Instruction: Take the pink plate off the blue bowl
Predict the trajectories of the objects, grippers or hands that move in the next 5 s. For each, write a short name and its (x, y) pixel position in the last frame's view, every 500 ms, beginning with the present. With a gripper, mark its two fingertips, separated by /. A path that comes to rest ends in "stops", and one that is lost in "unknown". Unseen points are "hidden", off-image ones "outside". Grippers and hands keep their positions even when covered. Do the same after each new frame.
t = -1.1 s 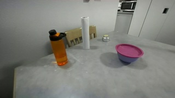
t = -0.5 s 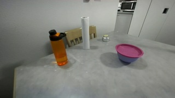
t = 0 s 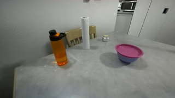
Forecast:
black robot gripper: outside (171, 48)/(174, 52) (156, 44)/(165, 48) (134, 38)/(150, 40) (118, 39)/(135, 43) (117, 40)/(133, 44) (122, 41)/(138, 43) (119, 41)/(134, 43) (114, 43)/(128, 45) (111, 45)/(124, 46) (110, 47)/(123, 47)

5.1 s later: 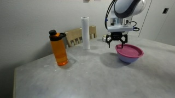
pink plate: (129, 51) (129, 50) (128, 49) (126, 48) (119, 46) (114, 48) (111, 53) (109, 59) (107, 62) stops
black robot gripper: (109, 48)/(122, 48) (110, 47)/(120, 47) (112, 47)/(117, 47) (112, 47)/(114, 46) (104, 45)/(107, 44) (99, 46)/(102, 45) (98, 52)/(101, 51) (96, 58)/(100, 56) (98, 56)/(104, 54) (104, 49)/(113, 44) (107, 45)/(118, 38)

